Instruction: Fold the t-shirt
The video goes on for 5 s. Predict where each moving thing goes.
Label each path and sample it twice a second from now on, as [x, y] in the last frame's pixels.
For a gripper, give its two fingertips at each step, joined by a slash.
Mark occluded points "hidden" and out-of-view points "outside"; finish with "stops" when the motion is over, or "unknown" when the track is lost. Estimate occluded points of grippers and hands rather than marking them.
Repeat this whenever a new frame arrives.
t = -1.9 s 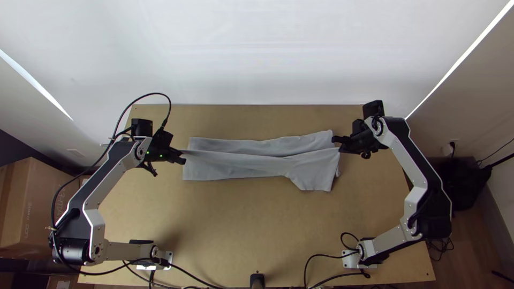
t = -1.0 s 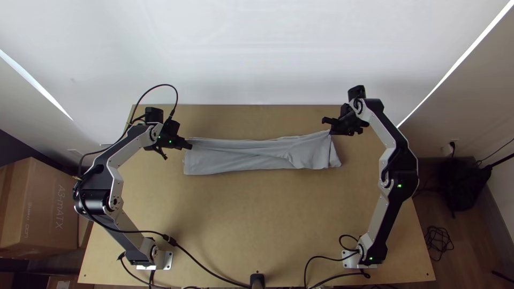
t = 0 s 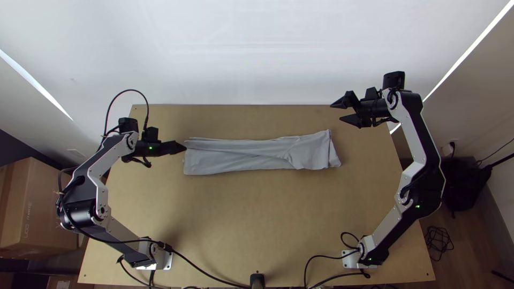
grey t-shirt: [262, 154] [262, 154] [258, 154] [236, 155] [220, 156] [233, 154] [247, 153] [255, 153] [259, 154] stops
robot's left gripper: [177, 152]/[190, 150] [187, 159]/[199, 157] [197, 159]/[212, 159] [165, 160]/[179, 155] [154, 150]/[168, 144] [202, 139]/[217, 138] [236, 142]/[252, 144] [260, 141]/[277, 144] [279, 149]/[296, 154] [297, 144]/[314, 155] [235, 80]/[259, 87]
robot's right gripper: [328, 104]/[339, 118] [326, 105]/[337, 120] [324, 106]/[336, 120] [324, 109]/[336, 124] [333, 112]/[344, 127] [337, 117]/[348, 132] [344, 125]/[355, 140] [347, 129]/[358, 144] [346, 135]/[358, 150] [322, 145]/[336, 157] [289, 145]/[305, 154]

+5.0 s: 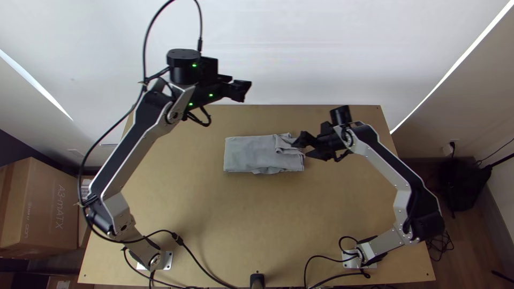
grey t-shirt: [263, 154] [263, 154] [264, 154] [264, 153] [264, 153] [265, 153] [281, 146] [338, 126] [355, 128] stops
robot's left gripper: [235, 80]/[259, 87] [193, 79]/[217, 84] [179, 83]/[204, 86] [177, 83]/[202, 86] [176, 84]/[201, 87] [175, 84]/[200, 87] [169, 84]/[195, 86] [169, 84]/[195, 86] [166, 83]/[192, 86] [145, 82]/[173, 83] [104, 84]/[134, 81]
robot's right gripper: [289, 145]/[305, 154] [269, 146]/[285, 154] [278, 135]/[295, 141] [297, 133]/[311, 142] [291, 144]/[304, 151] [272, 152]/[286, 156] [290, 142]/[303, 148] [349, 125]/[360, 138] [386, 123]/[396, 138] [395, 97]/[404, 115] [380, 117]/[389, 133]

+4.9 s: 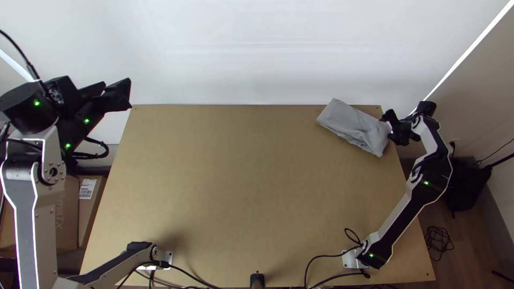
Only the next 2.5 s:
robot's left gripper: [110, 83]/[140, 80] [83, 92]/[115, 89] [29, 141]/[69, 135] [87, 165]/[118, 161] [114, 168]/[141, 165] [135, 177]/[159, 174]
robot's right gripper: [378, 118]/[387, 134] [424, 84]/[443, 100] [495, 99]/outside [441, 149]/[476, 163] [401, 166]/[432, 176] [370, 173]/[396, 180]

